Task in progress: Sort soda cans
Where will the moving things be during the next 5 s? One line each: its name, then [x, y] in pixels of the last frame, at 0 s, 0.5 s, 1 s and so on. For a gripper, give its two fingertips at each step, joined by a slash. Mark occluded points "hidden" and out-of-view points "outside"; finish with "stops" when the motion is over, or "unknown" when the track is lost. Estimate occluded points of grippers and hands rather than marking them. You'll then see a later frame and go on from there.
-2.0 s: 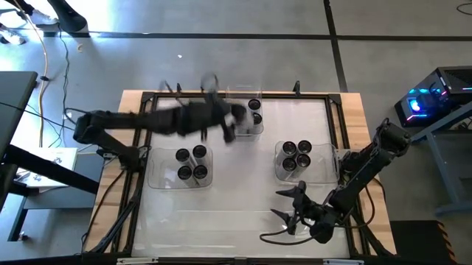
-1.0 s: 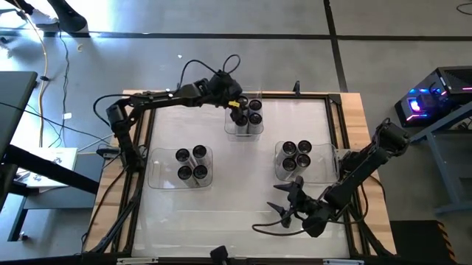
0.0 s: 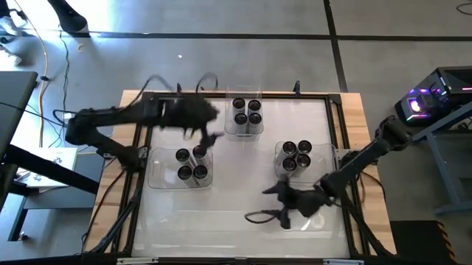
clear plastic bin with cans: [181, 168] [181, 168] [181, 168] [187, 162] [198, 153] [202, 148] [203, 142] [204, 137] [205, 134] [205, 131] [205, 128]
robot's left gripper: [221, 110]/[226, 131] [181, 177]/[191, 196] [157, 199]/[167, 214] [160, 182]/[161, 183] [169, 164]/[169, 164] [174, 144]/[174, 144] [173, 132]/[173, 132] [169, 132]/[169, 132] [172, 145]/[172, 145] [176, 137]/[176, 137] [177, 125]/[177, 125]
robot's right gripper: [262, 210]/[263, 193] [239, 205]/[236, 188] [238, 202]/[234, 185] [239, 202]/[236, 185] [239, 201]/[237, 185] [239, 200]/[237, 183] [234, 198]/[234, 185] [218, 177]/[218, 173] [214, 172]/[214, 171] [231, 179]/[231, 178] [239, 191]/[239, 191]

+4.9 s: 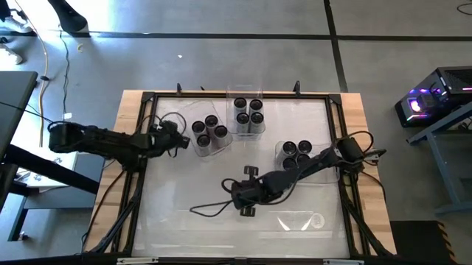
clear plastic bin with cans: [205, 129] [206, 127] [207, 125] [207, 124] [209, 121] [210, 119] [209, 119] [209, 119] [208, 122] [206, 127] [206, 127]
robot's left gripper: [177, 128]/[177, 128] [181, 111]/[181, 111] [184, 105]/[184, 105] [182, 124]/[182, 124] [190, 113]/[190, 113] [194, 109]/[194, 109] [183, 110]/[183, 110] [187, 125]/[187, 125] [192, 138]/[192, 138] [191, 146]/[191, 146] [183, 132]/[183, 132]
robot's right gripper: [240, 190]/[240, 190] [230, 194]/[230, 193] [209, 180]/[209, 180] [207, 165]/[207, 164] [207, 159]/[208, 158] [208, 157]/[208, 156] [238, 183]/[238, 183] [300, 207]/[301, 197] [286, 193]/[289, 182] [282, 183]/[283, 178] [281, 182]/[282, 180]

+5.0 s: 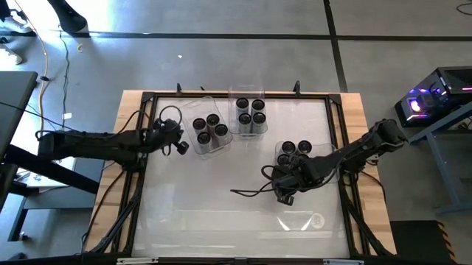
clear plastic bin with cans: [206, 127] [208, 123] [210, 121] [211, 121] [211, 121] [211, 121] [211, 119] [210, 115] stops
clear plastic bin with cans: [306, 163] [306, 163] [306, 163] [306, 163] [306, 163] [306, 163] [306, 163] [302, 165] [294, 169] [289, 168] [283, 167]
robot's left gripper: [183, 132]/[183, 132] [188, 116]/[188, 116] [188, 102]/[188, 102] [181, 121]/[181, 121] [186, 155]/[186, 155] [198, 158]/[198, 159] [203, 147]/[203, 147] [202, 145]/[202, 145] [204, 165]/[204, 165] [202, 177]/[202, 177] [203, 178]/[203, 178]
robot's right gripper: [281, 182]/[282, 180] [280, 182]/[280, 182] [279, 182]/[279, 182] [279, 182]/[279, 182] [279, 182]/[279, 181] [279, 181]/[279, 181] [279, 181]/[279, 181] [279, 182]/[279, 181] [273, 196]/[273, 196] [274, 202]/[274, 201] [276, 207]/[273, 201]

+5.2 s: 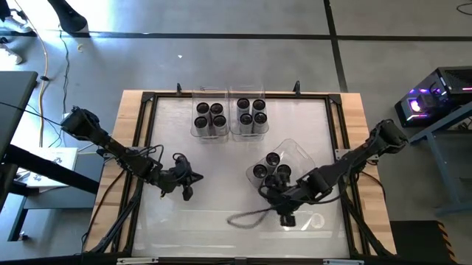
clear plastic bin with cans: [281, 167] [281, 167] [283, 164] [286, 161] [289, 154] [289, 141] [287, 127] [285, 117] [284, 113] stops
robot's right gripper: [271, 209]/[270, 200] [266, 208]/[267, 201] [266, 200]/[266, 200] [289, 196]/[289, 196] [303, 181]/[303, 181] [309, 167]/[309, 167] [303, 149]/[303, 149] [300, 138]/[300, 138] [299, 131]/[299, 130] [294, 134]/[294, 130] [294, 135]/[295, 128]

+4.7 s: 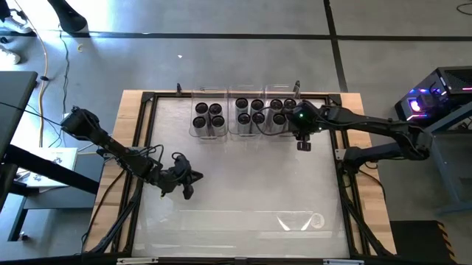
robot's left gripper: [203, 176]/[203, 177] [198, 169]/[198, 172] [188, 150]/[188, 151] [187, 141]/[187, 141] [186, 138]/[186, 138] [186, 135]/[186, 135] [187, 136]/[188, 136] [196, 144]/[196, 144] [201, 141]/[201, 141] [202, 137]/[202, 137] [206, 137]/[206, 137]
robot's right gripper: [292, 134]/[292, 129] [297, 134]/[298, 127] [312, 139]/[315, 133] [314, 135]/[318, 130] [308, 135]/[312, 130] [300, 134]/[304, 129] [304, 135]/[308, 130] [293, 156]/[296, 150] [281, 149]/[284, 145] [283, 139]/[285, 136] [283, 136]/[285, 133]

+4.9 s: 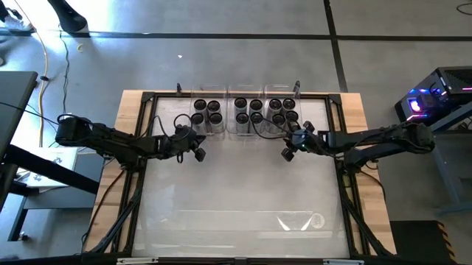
robot's left gripper: [206, 137]/[206, 137] [210, 144]/[210, 144] [214, 152]/[214, 152] [224, 151]/[224, 151] [225, 147]/[225, 147] [225, 156]/[225, 156] [213, 157]/[213, 157] [196, 150]/[196, 150] [191, 146]/[191, 146] stops
robot's right gripper: [283, 137]/[286, 134] [281, 139]/[283, 136] [262, 161]/[262, 157] [248, 145]/[249, 144] [250, 133]/[250, 133] [249, 144]/[249, 144] [284, 154]/[284, 154] [298, 153]/[298, 153] [299, 152]/[299, 152] [298, 154]/[298, 154] [298, 158]/[298, 158]

